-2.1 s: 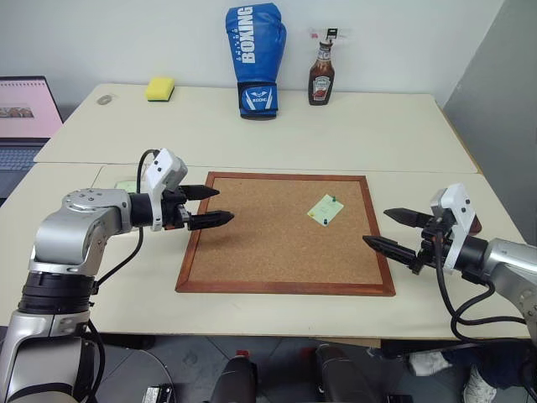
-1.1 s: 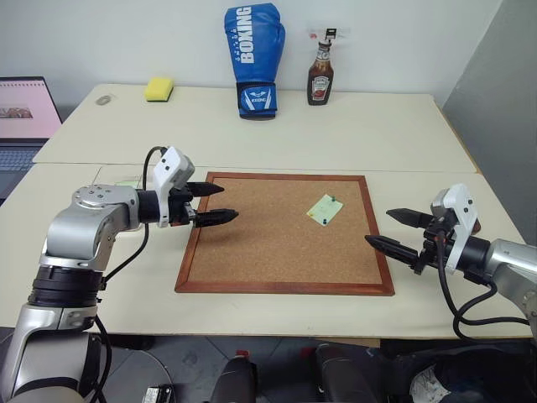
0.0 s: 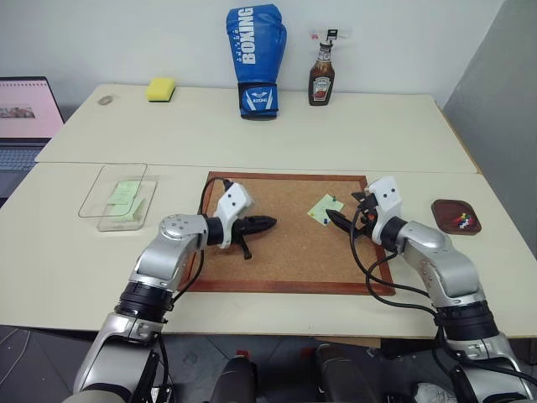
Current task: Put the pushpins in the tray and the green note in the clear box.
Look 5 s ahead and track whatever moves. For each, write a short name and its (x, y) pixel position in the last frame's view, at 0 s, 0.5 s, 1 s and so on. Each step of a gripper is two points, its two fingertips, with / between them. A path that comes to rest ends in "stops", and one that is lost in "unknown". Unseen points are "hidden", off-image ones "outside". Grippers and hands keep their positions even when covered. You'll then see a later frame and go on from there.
green pushpin: (334, 199) (333, 199) (332, 199) (332, 199) hidden hidden hidden hidden hidden (441, 207) (441, 207)
left gripper: (276, 220)/(277, 222) (274, 227)/(274, 229) stops
right gripper: (352, 194)/(326, 211) (343, 193)/(325, 203) (334, 192)/(326, 196) (330, 189)/(328, 191) (347, 169)/(346, 171) (414, 167)/(413, 169) (444, 200)/(441, 203) (442, 201)/(437, 205) (434, 183)/(412, 189) (374, 186)/(350, 202) (333, 198)/(317, 217)

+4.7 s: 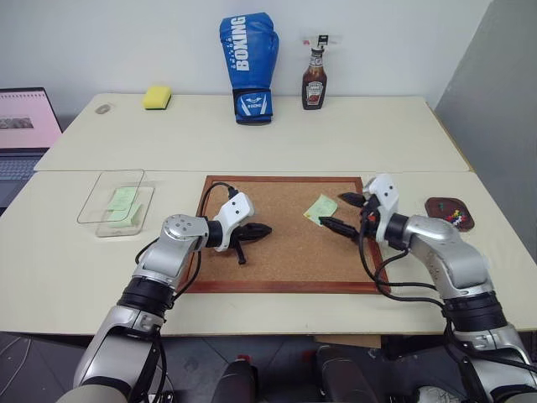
right gripper: (338, 196)/(318, 218) (330, 200)/(316, 217) (323, 204)/(313, 215) (317, 207)/(310, 215) (316, 217)/(309, 227) (316, 217)/(315, 220) (379, 194)/(377, 197) (441, 179)/(440, 181) (448, 207)/(446, 210) (450, 204)/(440, 209) (407, 191)/(386, 205)

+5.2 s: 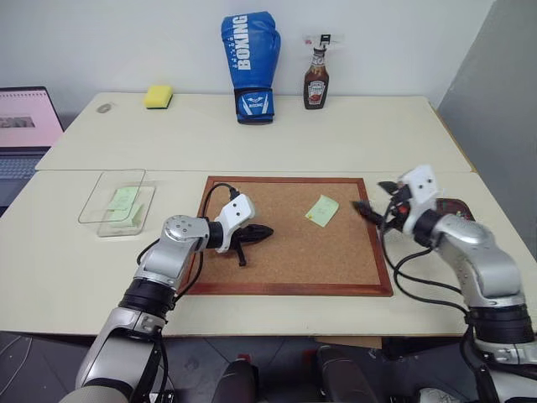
yellow pushpin: (309, 216) (315, 216) (315, 216) hidden hidden hidden hidden hidden hidden hidden (451, 212)
right gripper: (378, 183)/(351, 202) (315, 202)/(294, 226) (313, 203)/(294, 218) (310, 210)/(305, 214) (310, 210)/(308, 212) (315, 179)/(314, 181) (431, 170)/(430, 172) (456, 200)/(453, 202) (436, 189)/(422, 193) (416, 178)/(392, 184) (370, 190)/(345, 202)

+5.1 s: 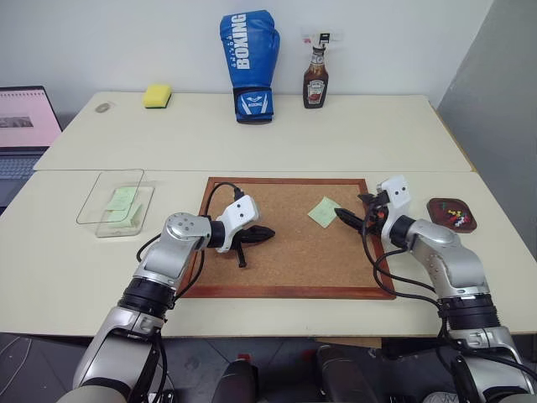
green paper note: (325, 212) (324, 212) (321, 214) (320, 205) (319, 194) (300, 195) (297, 195) (294, 193) (270, 185) (166, 165) (101, 177)
left gripper: (275, 232)/(275, 234) (274, 233)/(274, 235) (274, 234)/(274, 236) (275, 227)/(276, 231) (282, 198)/(288, 209) (296, 193)/(305, 202) (301, 195)/(306, 199) (304, 195)/(305, 196) (278, 185)/(280, 187) (171, 166)/(173, 167) (102, 177)/(105, 178)
right gripper: (357, 196)/(334, 209) (343, 201)/(324, 213) (334, 207)/(327, 210) (332, 194)/(330, 195) (331, 179)/(329, 182) (311, 180)/(309, 183) (309, 180)/(306, 184) (310, 178)/(304, 186) (310, 169)/(294, 193) (275, 154)/(255, 191) (273, 157)/(252, 194)

